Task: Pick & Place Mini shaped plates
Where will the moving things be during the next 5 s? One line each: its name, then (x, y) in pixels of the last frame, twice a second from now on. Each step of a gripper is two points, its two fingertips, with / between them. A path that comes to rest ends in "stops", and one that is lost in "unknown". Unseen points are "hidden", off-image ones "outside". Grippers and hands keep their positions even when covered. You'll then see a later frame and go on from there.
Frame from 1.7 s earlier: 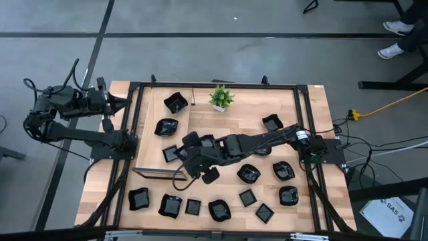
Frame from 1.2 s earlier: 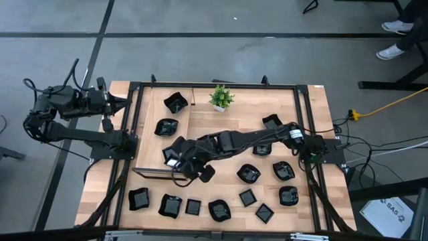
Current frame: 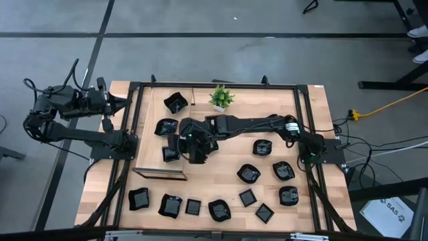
robot's right gripper: (177, 154)/(177, 154) (174, 154)/(173, 154) (175, 152)/(173, 151) (177, 151)/(175, 150) (184, 145)/(182, 144) (205, 149)/(204, 147) (221, 155)/(220, 153) (232, 160)/(231, 159) (227, 160)/(226, 158) (218, 156)/(218, 154) (203, 152)/(203, 146)

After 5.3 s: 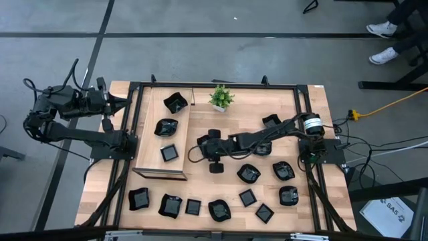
black leaf-shaped plate: (207, 144) (207, 144) (207, 144) (208, 143) (208, 142) (207, 141) (205, 139) (204, 132) (204, 120) (193, 119) (177, 127)
robot's right gripper: (204, 155)/(204, 150) (204, 155)/(203, 151) (204, 154)/(204, 149) (204, 154)/(204, 149) (205, 155)/(205, 150) (206, 150)/(206, 147) (206, 149)/(206, 149) (206, 144)/(206, 144) (203, 130)/(203, 130) (195, 128)/(195, 128) (181, 138)/(181, 138)

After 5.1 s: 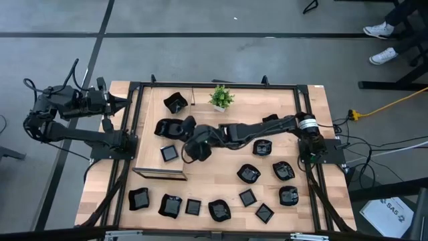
robot's right gripper: (180, 138)/(180, 138) (176, 134)/(176, 134) (173, 134)/(173, 134) (174, 131)/(173, 129) (177, 139)/(176, 136) (202, 158)/(201, 156) (217, 166)/(217, 166) (216, 160)/(215, 156) (212, 156)/(209, 150) (211, 150)/(210, 145) (210, 148)/(210, 147)

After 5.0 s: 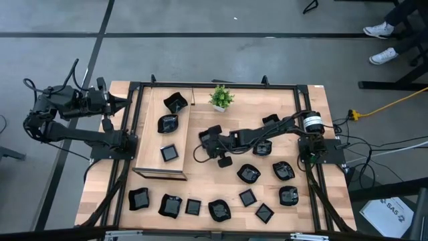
black wavy square dish: (209, 139) (210, 139) (210, 131) (210, 121) (211, 111) (202, 106) (190, 103) (179, 100) (177, 101) (178, 103) (179, 104)
robot's right gripper: (210, 148)/(210, 147) (210, 147)/(210, 146) (209, 139)/(209, 139) (209, 126)/(209, 126) (210, 119)/(210, 119) (202, 112)/(202, 112) (185, 110)/(185, 110) (181, 108)/(181, 108) (180, 110)/(180, 109) (181, 109)/(180, 107) (186, 128)/(185, 125)

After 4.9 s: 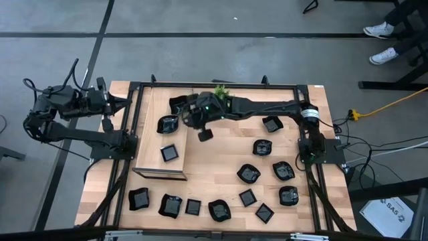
robot's right gripper: (184, 123)/(183, 120) (192, 144)/(191, 142) (196, 151)/(196, 148) (224, 157)/(224, 155) (242, 166)/(242, 163) (253, 151)/(254, 148) (262, 137)/(263, 136) (265, 131)/(267, 129) (262, 127)/(267, 123) stops

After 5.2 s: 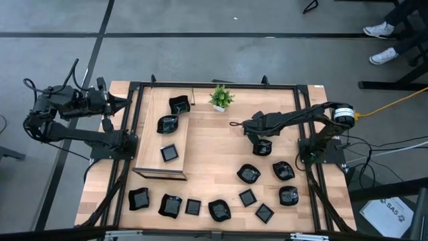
black wavy square dish: (272, 123) hidden hidden hidden (211, 100) (192, 102) (180, 103) stops
robot's right gripper: (264, 127)/(267, 125) (266, 126)/(266, 125) (263, 121)/(264, 121) (244, 114)/(244, 113) (215, 108)/(215, 108) (193, 110)/(193, 109) (181, 112)/(181, 112) (183, 113)/(183, 112) (183, 112)/(183, 111) (183, 114)/(183, 110) (182, 119)/(182, 115)

